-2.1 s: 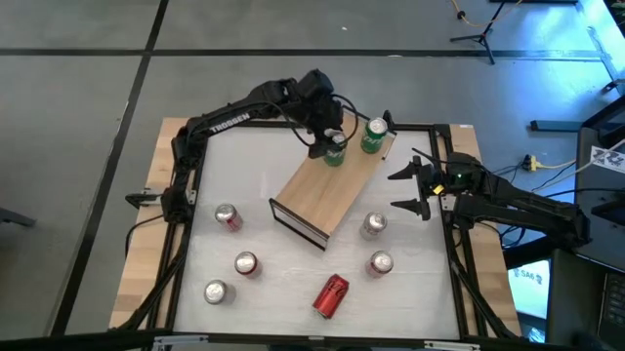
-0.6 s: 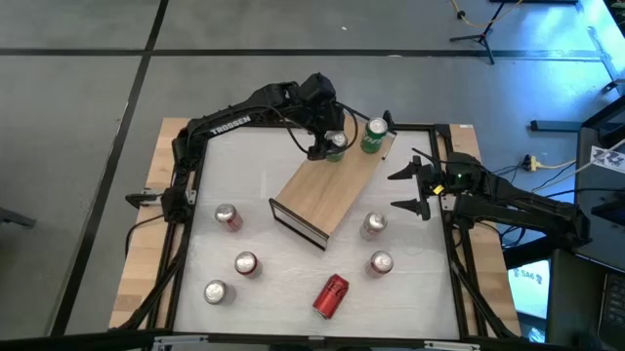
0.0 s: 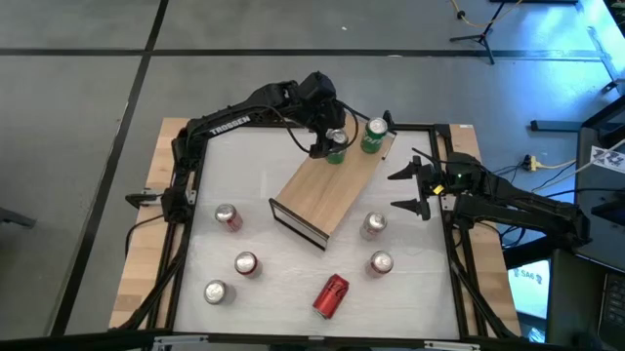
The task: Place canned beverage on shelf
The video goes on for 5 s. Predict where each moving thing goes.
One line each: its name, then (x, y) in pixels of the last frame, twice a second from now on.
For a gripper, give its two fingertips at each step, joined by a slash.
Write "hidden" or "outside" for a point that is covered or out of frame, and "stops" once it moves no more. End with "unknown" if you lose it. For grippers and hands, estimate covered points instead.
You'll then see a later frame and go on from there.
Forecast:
robot's left gripper: (344, 124)/(342, 144) (345, 110)/(345, 133) (325, 148)/(333, 168) (316, 159)/(326, 176) (299, 160)/(310, 177) (314, 152)/(326, 166) (324, 152)/(335, 166) (322, 145)/(334, 157) (324, 143)/(335, 156) (326, 143)/(337, 157) (332, 142)/(343, 155)

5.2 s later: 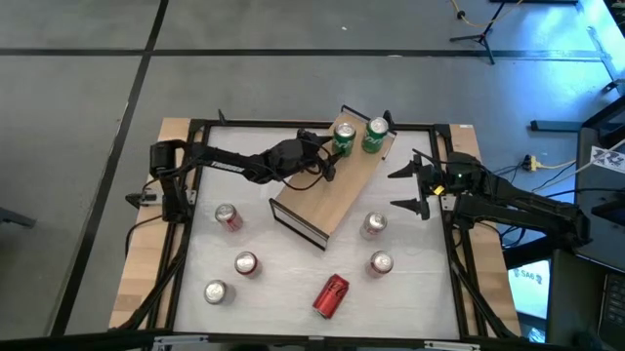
green soda can: (343, 140) (342, 134) (341, 130) (342, 130) (342, 130) (342, 129) (344, 128) (346, 128) stops
robot's left gripper: (334, 137)/(345, 150) (330, 130)/(342, 143) (331, 128)/(342, 141) (333, 129)/(343, 142) (332, 126)/(342, 139) (333, 120)/(344, 132) (334, 121)/(345, 134) (338, 128)/(348, 141) (336, 122)/(346, 134) (334, 128)/(343, 142) (305, 140)/(313, 157)

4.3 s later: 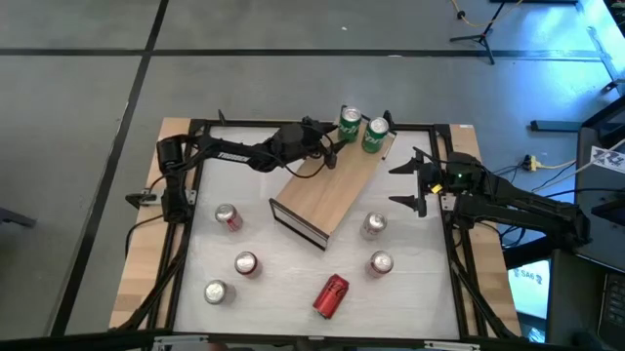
silver soda can: (373, 225) (373, 225) (373, 225) (373, 225) (373, 225) (373, 225) (373, 225) (373, 225) (374, 226) (376, 219) (376, 199)
robot's left gripper: (339, 127)/(348, 140) (319, 134)/(328, 149) (286, 152)/(294, 171) (284, 162)/(291, 182) stops
robot's right gripper: (389, 197)/(389, 173) (390, 198)/(389, 174) (400, 196)/(399, 173) (392, 211)/(387, 186) (384, 228)/(380, 202) (381, 232)/(377, 207) (376, 235)/(374, 210) (376, 236)/(374, 212) (375, 234)/(374, 216) (382, 235)/(379, 216) (384, 220)/(379, 199)

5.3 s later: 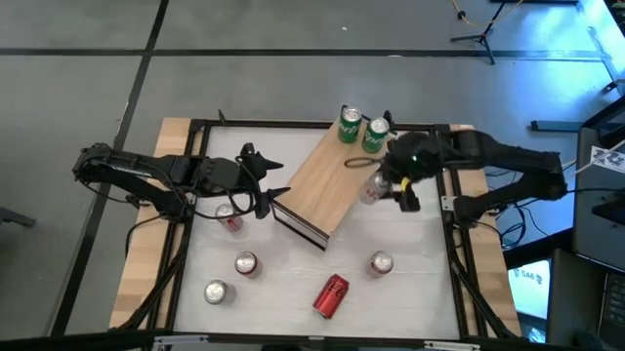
silver soda can: (376, 187) (370, 163) (366, 158) stops
robot's left gripper: (284, 166)/(290, 187) (284, 166)/(290, 187) (284, 166)/(290, 187) (284, 166)/(290, 187) (284, 166)/(290, 187) (284, 166)/(290, 187) (284, 166)/(290, 187) (284, 166)/(290, 187) (284, 166)/(290, 187) (285, 170)/(290, 192) (279, 200)/(282, 221)
robot's right gripper: (380, 197)/(376, 176) (370, 169)/(369, 150) (369, 165)/(368, 146) (369, 163)/(368, 145) (367, 163)/(367, 144) (367, 163)/(367, 144) (368, 165)/(367, 143) (368, 167)/(367, 142) (370, 161)/(369, 135) (384, 166)/(381, 138) (391, 192)/(386, 164)

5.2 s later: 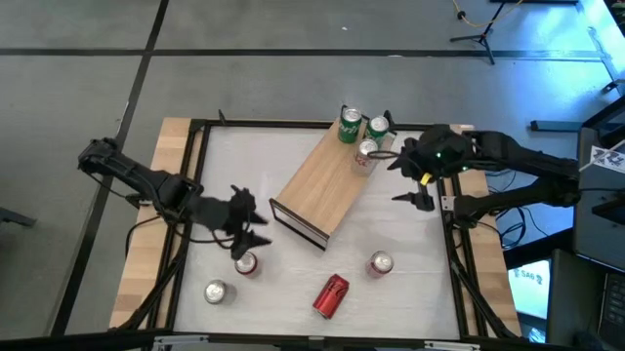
robot's left gripper: (268, 226)/(270, 243) (228, 261)/(237, 273) (217, 274)/(228, 290) (199, 285)/(209, 305) (206, 282)/(215, 302) (212, 283)/(220, 303) (211, 284)/(220, 304) (209, 278)/(218, 298) (206, 282)/(214, 302) stops

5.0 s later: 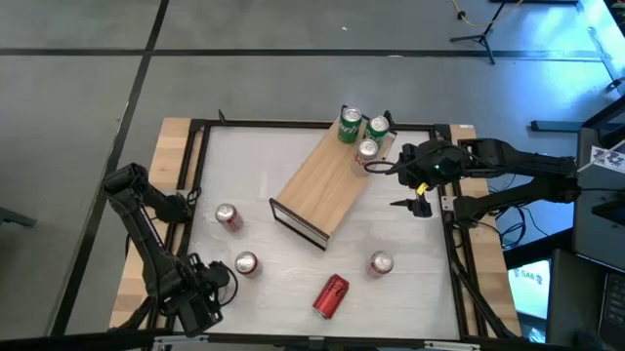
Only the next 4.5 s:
silver soda can: (219, 292) (219, 292) (221, 293) (224, 293) (225, 293) (227, 293) (229, 292) (231, 291) stops
robot's left gripper: (207, 283)/(215, 303) (211, 285)/(219, 305) (216, 284)/(223, 304) (219, 283)/(226, 303) (222, 282)/(229, 302) (225, 281)/(232, 301) (227, 283)/(233, 300) (227, 282)/(235, 303) (226, 280)/(236, 304) (231, 275)/(242, 301)

